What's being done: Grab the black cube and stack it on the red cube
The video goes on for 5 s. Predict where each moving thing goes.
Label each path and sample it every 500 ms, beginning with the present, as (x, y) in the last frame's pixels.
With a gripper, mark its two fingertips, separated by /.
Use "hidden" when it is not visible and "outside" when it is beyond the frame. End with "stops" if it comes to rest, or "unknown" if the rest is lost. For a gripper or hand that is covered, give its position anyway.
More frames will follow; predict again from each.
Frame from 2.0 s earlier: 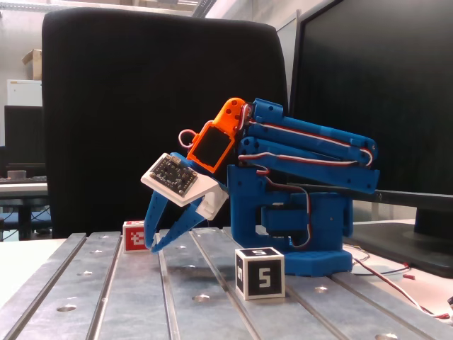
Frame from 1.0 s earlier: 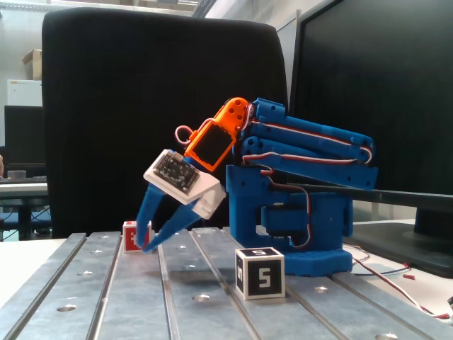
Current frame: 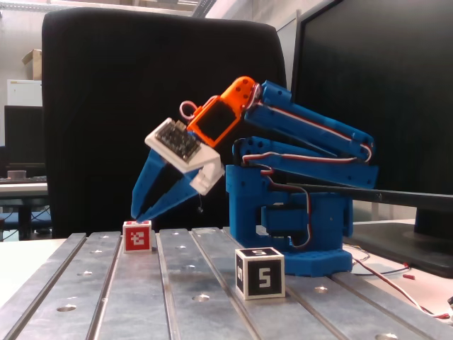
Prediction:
gripper: (124, 205)/(124, 205) (119, 181)/(119, 181) (145, 182)/(145, 182) (177, 202)/(177, 202) (196, 210)/(196, 210) (216, 235)/(216, 235) (221, 238)/(221, 238) (209, 244)/(249, 247) (210, 250)/(271, 255) (206, 255)/(268, 261) (210, 260)/(272, 266)

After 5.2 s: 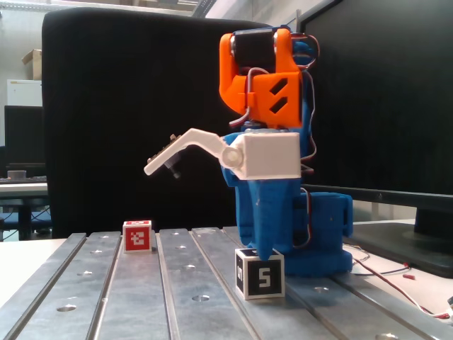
black cube with white edges: (260, 273) (260, 273) (260, 273) (260, 273) (259, 269) (252, 244) (217, 215) (176, 208) (148, 195) (137, 192) (135, 196)
gripper: (210, 261)/(272, 266) (213, 275)/(274, 282) (212, 285)/(274, 293) (214, 287)/(258, 293) (214, 288)/(252, 292) (218, 259)/(255, 261) (189, 228)/(224, 229) (157, 219)/(188, 221) (142, 206)/(172, 205) (124, 199)/(152, 199) (123, 205)/(150, 204)

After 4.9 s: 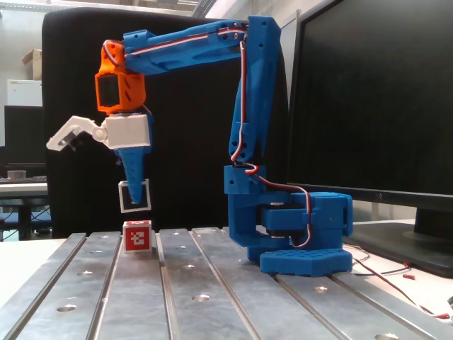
black cube with white edges: (134, 196) (137, 194) (136, 191) (137, 199) (137, 200) (137, 204) (137, 208) stops
gripper: (124, 206)/(151, 204) (125, 204)/(151, 203) (122, 201)/(148, 201) (121, 210)/(148, 210) (121, 209)/(148, 210) (123, 215)/(149, 215) (121, 218)/(147, 219) (121, 218)/(147, 219) (122, 219)/(157, 220) (125, 217)/(177, 217) (119, 189)/(172, 190)

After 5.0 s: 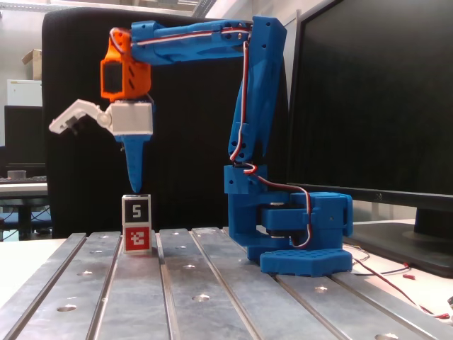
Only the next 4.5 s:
gripper: (119, 189)/(172, 190) (110, 170)/(162, 173) (96, 171)/(99, 171) (84, 208)/(87, 208) (85, 223)/(86, 223) (97, 215)/(98, 215) (106, 215)/(107, 215) (116, 228)/(117, 228) (134, 244)/(135, 244) (137, 246)/(138, 245)

